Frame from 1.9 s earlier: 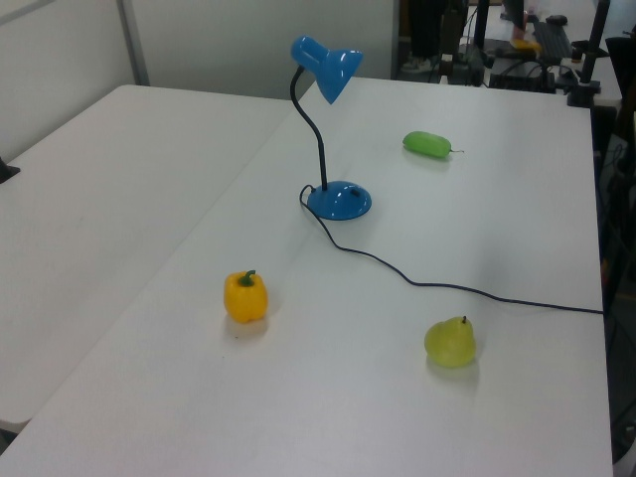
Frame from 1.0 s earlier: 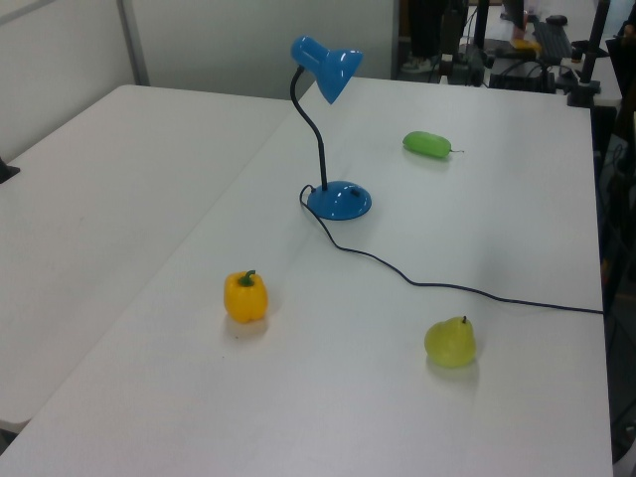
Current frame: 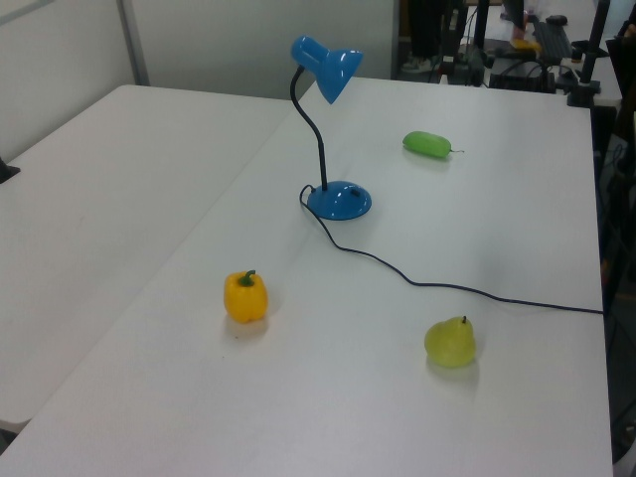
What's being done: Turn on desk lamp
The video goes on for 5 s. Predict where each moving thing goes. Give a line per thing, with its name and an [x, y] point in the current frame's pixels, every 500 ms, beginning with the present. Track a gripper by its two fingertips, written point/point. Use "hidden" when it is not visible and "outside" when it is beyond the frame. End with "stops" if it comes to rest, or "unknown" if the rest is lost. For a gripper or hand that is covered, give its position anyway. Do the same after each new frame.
gripper: [445, 74]/[445, 75] [445, 74]/[445, 74] [450, 98]/[450, 98] [428, 139]/[428, 139] [397, 166]/[396, 166] [371, 173]/[371, 174] [358, 177]/[358, 177] [352, 185]/[352, 185] stops

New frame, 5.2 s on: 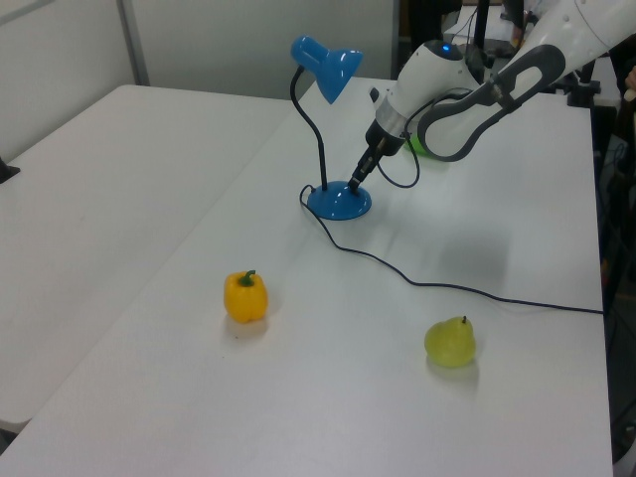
gripper: [351, 186]/[351, 186] [351, 186]/[351, 186] [351, 186]/[351, 186] [351, 186]/[351, 187] [351, 187]/[350, 188] [358, 188]/[358, 188] [388, 191]/[388, 191] [435, 169]/[431, 180] [452, 102]/[443, 120] [451, 63]/[435, 76] [445, 61]/[429, 74]

